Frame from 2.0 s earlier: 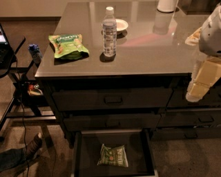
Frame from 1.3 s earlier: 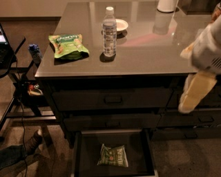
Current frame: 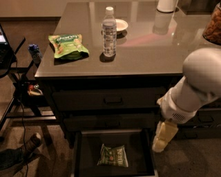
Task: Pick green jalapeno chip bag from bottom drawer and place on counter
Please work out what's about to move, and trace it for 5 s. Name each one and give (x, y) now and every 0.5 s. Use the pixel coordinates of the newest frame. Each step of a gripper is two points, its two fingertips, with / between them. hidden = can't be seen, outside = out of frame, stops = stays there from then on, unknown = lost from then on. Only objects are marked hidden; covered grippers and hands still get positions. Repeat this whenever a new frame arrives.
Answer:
robot gripper: (157, 150)/(159, 102) (150, 161)/(152, 117) (147, 164)/(149, 123) (144, 166)/(146, 126) (139, 169)/(142, 132) (137, 170)/(140, 134) (132, 168)/(135, 134) (129, 166)/(132, 134) (128, 166)/(132, 136) (123, 168)/(127, 139) (118, 171)/(121, 142)

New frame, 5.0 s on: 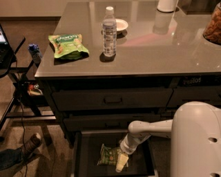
green jalapeno chip bag: (113, 156) (113, 156) (113, 156) (113, 156) (114, 156) (114, 158) (113, 163) (113, 163) (113, 164) stops
robot gripper: (118, 171)/(121, 142) (117, 172)/(120, 145) (116, 173)/(119, 146) (115, 173)/(118, 148) (115, 174)/(117, 149) (115, 173)/(117, 152) (114, 169)/(116, 162) (114, 169)/(115, 163) (114, 169)/(115, 165) stops

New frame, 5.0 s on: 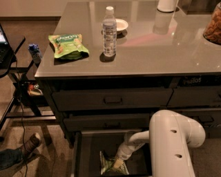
green jalapeno chip bag: (114, 165) (114, 164) (115, 163) (120, 165) (124, 166) (126, 162) (128, 155) (130, 152) (133, 144) (136, 135) (138, 129)
white container: (167, 3) (167, 3) (167, 3) (167, 3) (167, 3) (167, 3) (167, 3) (166, 3) (161, 2) (159, 1) (159, 1)
robot gripper: (115, 168)/(116, 165) (116, 166)/(116, 164) (116, 165)/(117, 162) (121, 168)/(122, 165) (126, 169)/(126, 166) (127, 166)/(128, 163) (130, 159)/(131, 156) (131, 155)/(131, 152) (133, 145)/(134, 142) (135, 134)/(136, 131) (136, 128)/(137, 125)

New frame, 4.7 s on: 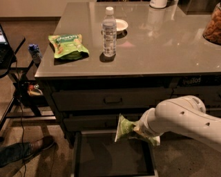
green jalapeno chip bag: (137, 131) (139, 128) (146, 121) (155, 112) (158, 109) (164, 93) (166, 83) (164, 73) (155, 61) (151, 52) (149, 49)
robot gripper: (135, 130)/(136, 127) (137, 127)/(138, 124) (144, 121)/(145, 118) (153, 112)/(154, 109) (156, 109)/(157, 105) (163, 93)/(164, 88) (165, 82)/(167, 77) (163, 71)/(164, 67) (154, 58)/(156, 54) (150, 49)/(152, 46) (148, 46)/(150, 43)

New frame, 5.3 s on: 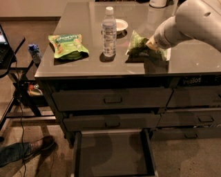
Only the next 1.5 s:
green jalapeno chip bag: (148, 48) (148, 48) (147, 49) (149, 52)
robot gripper: (147, 45)/(149, 41) (147, 45)/(149, 41) (146, 46)/(149, 40) (141, 57)/(155, 34)

